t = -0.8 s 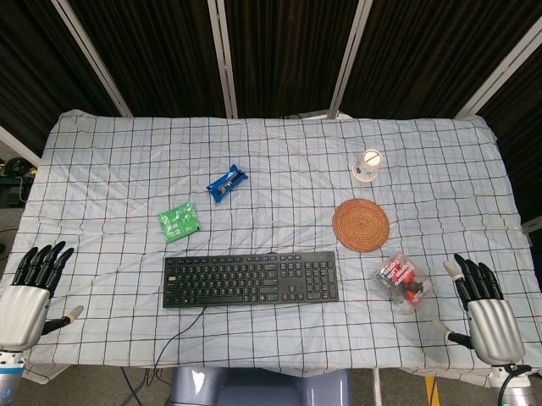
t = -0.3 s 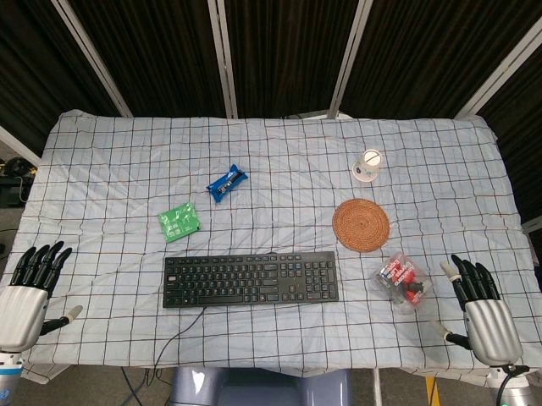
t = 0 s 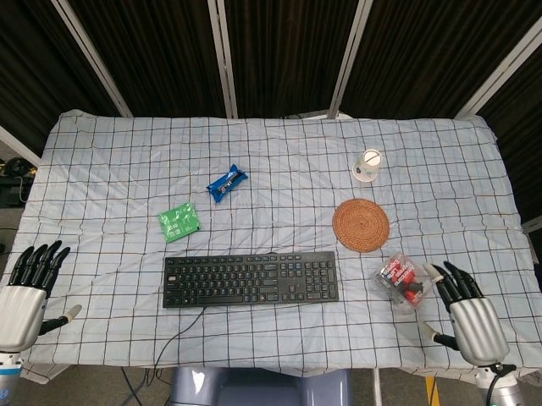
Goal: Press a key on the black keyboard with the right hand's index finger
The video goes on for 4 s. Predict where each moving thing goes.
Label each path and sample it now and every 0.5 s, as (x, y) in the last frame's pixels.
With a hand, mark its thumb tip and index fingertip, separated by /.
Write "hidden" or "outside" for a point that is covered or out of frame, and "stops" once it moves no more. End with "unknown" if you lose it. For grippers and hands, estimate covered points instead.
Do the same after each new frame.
left robot hand: (80, 306)/(69, 249) (77, 305)/(64, 246) (76, 303)/(61, 245) (73, 301)/(58, 242) (72, 300)/(56, 241) (73, 300)/(57, 242) stops
right robot hand: (421, 324)/(426, 266) (361, 328)/(341, 279) (337, 333)/(313, 291) (324, 336)/(300, 296) (319, 337)/(298, 300) (313, 333)/(294, 299) (308, 331)/(292, 298) (308, 329)/(291, 298) (329, 306)/(313, 268)

